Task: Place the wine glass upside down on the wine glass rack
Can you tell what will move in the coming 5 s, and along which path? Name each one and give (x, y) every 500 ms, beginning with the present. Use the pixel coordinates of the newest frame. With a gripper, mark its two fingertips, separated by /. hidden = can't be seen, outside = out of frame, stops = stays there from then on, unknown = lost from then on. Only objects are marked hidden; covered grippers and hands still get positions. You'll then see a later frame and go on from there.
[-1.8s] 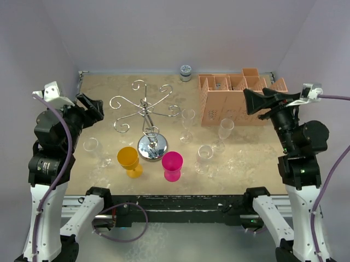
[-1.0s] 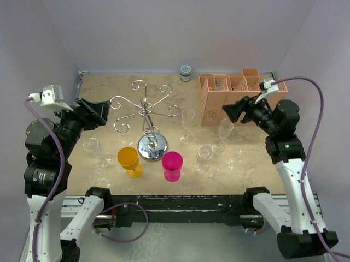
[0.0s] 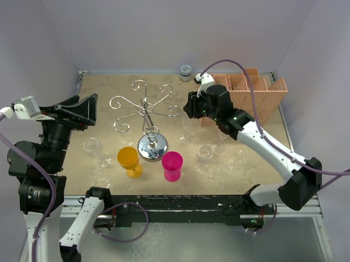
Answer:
clear champagne flute: (187, 126) (187, 125) (187, 125) (188, 124) (189, 121) (200, 104) (215, 78) (210, 61) (197, 54) (180, 52) (171, 53)
robot's left gripper: (79, 94)/(95, 93) (84, 94)/(100, 95) (81, 96)/(97, 96) (81, 96)/(97, 96) (79, 96)/(95, 95) (85, 94)/(100, 95) (110, 81)/(116, 80) (118, 60)/(117, 56) (167, 67)/(168, 62) (167, 54)/(166, 50) (160, 45)/(159, 45)
robot's right gripper: (185, 108)/(191, 105) (181, 115)/(187, 113) (182, 114)/(183, 113) (182, 113)/(184, 113) (186, 111)/(186, 111) (206, 95)/(207, 95) (235, 81)/(236, 81) (237, 69)/(237, 69) (228, 64)/(228, 64) (216, 62)/(216, 62) (207, 70)/(207, 69)

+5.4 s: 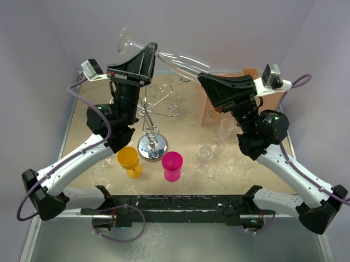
clear champagne flute: (164, 55) (173, 51) (169, 56) (166, 60) (164, 60) (152, 59) (105, 80) (84, 106) (91, 118) (96, 115) (102, 109)
robot's left gripper: (155, 44)/(154, 43) (160, 52)/(160, 51) (162, 53)/(163, 52) (161, 51)/(162, 50) (160, 50)/(161, 50) (149, 39)/(150, 39) (117, 77)/(118, 77) (76, 98)/(77, 97) (93, 112)/(94, 112) (95, 106)/(96, 106) (103, 100)/(104, 100)
robot's right gripper: (200, 75)/(200, 75) (208, 66)/(208, 66) (205, 68)/(205, 68) (203, 73)/(203, 72) (204, 77)/(202, 76) (212, 87)/(210, 86) (207, 98)/(212, 97) (206, 98)/(214, 97) (212, 101)/(220, 101) stops

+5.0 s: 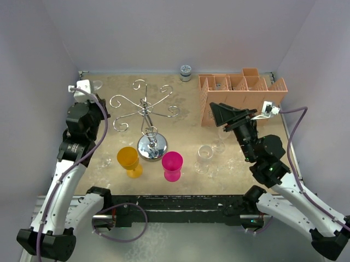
clear champagne flute: (102, 109) (111, 115) (122, 120) (123, 121) (123, 122) (123, 122) (123, 120) (121, 118) (118, 116) (116, 115) (118, 118)
robot's left gripper: (102, 100)/(103, 100) (112, 107)/(113, 107) (123, 115)/(124, 115) (126, 115)/(127, 115) (124, 118)/(125, 118) (126, 117)/(127, 118) (125, 114)/(126, 114) (124, 110)/(125, 110) (120, 110)/(121, 110) (116, 105)/(117, 105) (116, 110)/(117, 110)
robot's right gripper: (212, 102)/(220, 103) (212, 102)/(219, 102) (211, 102)/(219, 102) (201, 105)/(209, 103) (190, 109)/(199, 105) (184, 113)/(193, 107) stops

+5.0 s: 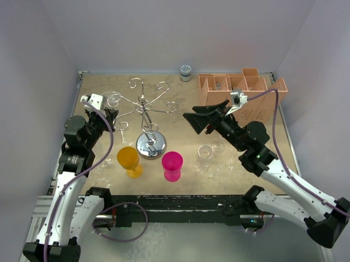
clear champagne flute: (223, 136) (223, 136) (223, 136) (223, 136) (223, 136) (223, 136) (223, 137) (220, 135) (216, 126) (217, 108) (224, 95)
robot's left gripper: (116, 110)/(117, 110) (116, 114)/(119, 115) (108, 118)/(115, 119) (91, 119)/(100, 119) (62, 119)/(77, 115) (64, 110)/(80, 106) (73, 101)/(89, 100) (86, 91)/(100, 94) (113, 75)/(119, 77) (128, 70)/(129, 71) (171, 83)/(173, 83)
robot's right gripper: (185, 113)/(193, 107) (186, 111)/(194, 105) (186, 110)/(194, 105) (191, 109)/(202, 107) (210, 107)/(224, 109) (216, 122)/(228, 124) (217, 124)/(222, 125) (220, 122)/(220, 122) (223, 114)/(224, 114) (232, 104)/(232, 104) (244, 102)/(244, 102)

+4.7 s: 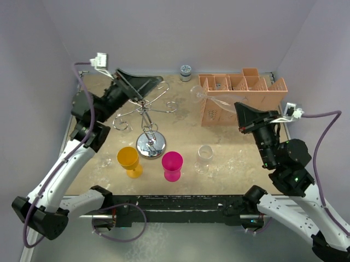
clear champagne flute: (219, 100) (228, 90) (224, 87) (221, 86) (218, 87) (213, 88) (207, 89) (197, 87) (198, 96) (203, 108) (203, 111)
robot's left gripper: (158, 77)/(160, 77) (182, 86)/(184, 86) (200, 84)/(205, 81) (195, 75)/(198, 70) (194, 72)/(195, 68) (195, 69)/(195, 66) (193, 65)/(193, 64) (186, 61)/(186, 60) (208, 76)/(209, 76) (215, 97)/(216, 98) (216, 98)/(217, 99)
robot's right gripper: (237, 101)/(237, 101) (249, 100)/(250, 100) (251, 99)/(251, 99) (248, 101)/(248, 101) (241, 105)/(241, 105) (236, 109)/(236, 109) (230, 108)/(230, 108) (229, 110)/(237, 107) (219, 107)/(232, 96) (197, 110)/(206, 100) (197, 108)/(201, 102)

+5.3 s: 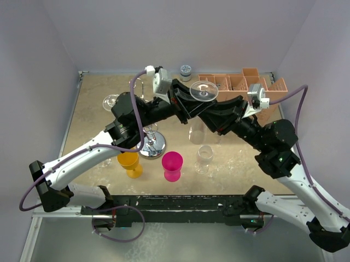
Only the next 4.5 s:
clear champagne flute: (203, 112) (206, 111) (206, 96) (197, 90) (176, 91) (164, 95) (158, 100) (160, 103) (163, 98) (166, 95)
robot's left gripper: (216, 100)/(216, 100) (210, 99)/(213, 108) (159, 88)/(169, 96) (129, 93)/(140, 98) (117, 96)/(128, 101) (106, 101)/(120, 107) (105, 101)/(119, 107) (105, 102)/(119, 107) stops
robot's right gripper: (195, 107)/(198, 102) (200, 103)/(200, 103) (202, 87)/(203, 87) (188, 83)/(189, 83) (175, 83)/(175, 82) (161, 88)/(161, 88) (155, 95)/(155, 94) (156, 98)/(157, 98) (161, 91)/(161, 90) (163, 89)/(163, 89)

